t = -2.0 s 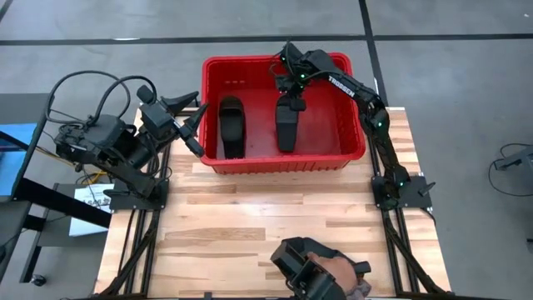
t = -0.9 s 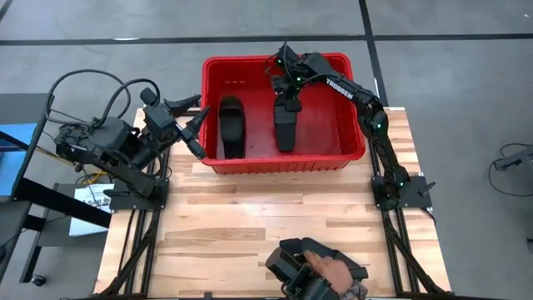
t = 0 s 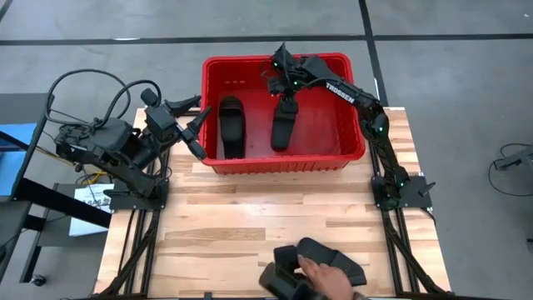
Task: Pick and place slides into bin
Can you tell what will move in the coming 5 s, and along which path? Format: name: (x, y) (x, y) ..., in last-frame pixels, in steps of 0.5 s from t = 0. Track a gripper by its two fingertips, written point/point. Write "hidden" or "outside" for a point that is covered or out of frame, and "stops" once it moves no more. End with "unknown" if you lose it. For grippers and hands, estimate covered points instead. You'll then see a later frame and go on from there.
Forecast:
robot's left gripper: (202, 97)/(211, 106) (202, 96)/(211, 106) (205, 98)/(213, 109) (208, 102)/(216, 113) (210, 108)/(217, 119) (217, 112)/(222, 123) (222, 112)/(226, 123) stops
robot's right gripper: (280, 98)/(280, 90) (286, 81)/(287, 71) (305, 122)/(306, 113) (306, 183)/(305, 174) (321, 223)/(322, 216) (342, 246)/(344, 238) (350, 268)/(355, 262) (353, 283)/(359, 278) (340, 276)/(348, 275) (336, 273)/(344, 272) (333, 287)/(340, 286)

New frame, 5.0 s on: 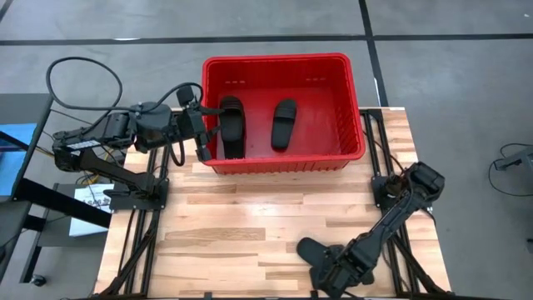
black slide sandal: (330, 262) (330, 262) (328, 256) (322, 249) (313, 243) (312, 243) (312, 243) (312, 242) (313, 242) (308, 242) (297, 235)
robot's right gripper: (333, 287)/(340, 286) (343, 291)/(351, 290) (343, 281)/(350, 280) (341, 252)/(349, 251) (338, 230)/(345, 228) (314, 247)/(319, 242) (318, 253)/(323, 245) (321, 247)/(326, 240) (327, 238)/(327, 238) (321, 234)/(321, 234) (307, 224)/(307, 224)

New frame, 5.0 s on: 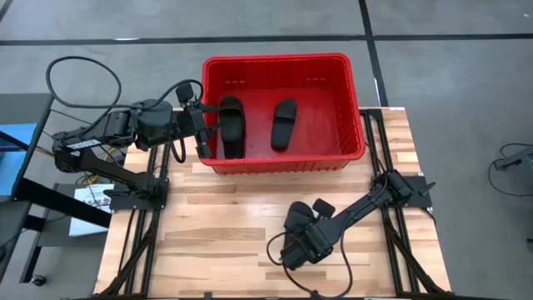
black slide sandal: (297, 235) (290, 225) (283, 215) (275, 221) (274, 205) (275, 173) (276, 139) (279, 117) (281, 101) (281, 102) (281, 112)
robot's right gripper: (307, 224)/(307, 224) (295, 201)/(295, 201) (289, 200)/(289, 200) (284, 207)/(284, 207) (283, 190)/(283, 190) (280, 154)/(280, 154) (283, 124)/(283, 124) (285, 101)/(285, 101) (289, 85)/(289, 85) (286, 88)/(286, 88) (286, 100)/(286, 100)

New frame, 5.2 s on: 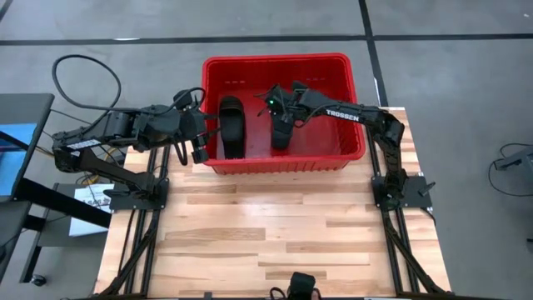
robot's left gripper: (218, 117)/(221, 127) (218, 117)/(221, 127) (218, 117)/(221, 127) (217, 118)/(220, 128) (217, 118)/(220, 128) (217, 118)/(220, 128) (217, 118)/(220, 128) (217, 118)/(220, 128) (205, 103)/(210, 112) (169, 86)/(176, 91) (167, 111)/(171, 117)
robot's right gripper: (287, 105)/(287, 105) (289, 112)/(289, 112) (287, 114)/(289, 112) (286, 116)/(289, 110) (286, 118)/(288, 110) (285, 113)/(287, 105) (286, 117)/(288, 109) (283, 109)/(286, 101) (269, 93)/(274, 85) (282, 86)/(283, 79) (328, 119)/(327, 114)

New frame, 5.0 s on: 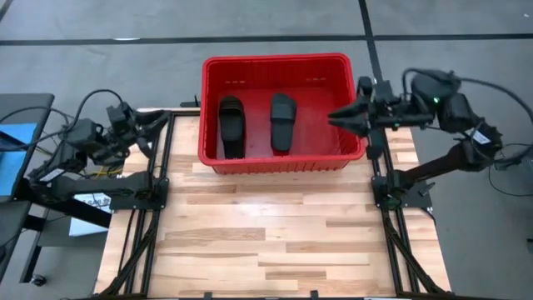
robot's left gripper: (167, 111)/(171, 117) (171, 125)/(173, 132) (179, 138)/(180, 144) (187, 147)/(189, 152) (198, 157)/(199, 164) (206, 172)/(206, 179) (207, 184)/(206, 192) stops
robot's right gripper: (328, 119)/(327, 114) (352, 141)/(350, 138) (355, 165)/(354, 161) (353, 182)/(351, 178) (349, 195)/(347, 192) (345, 201)/(343, 197) (342, 203)/(340, 199) stops

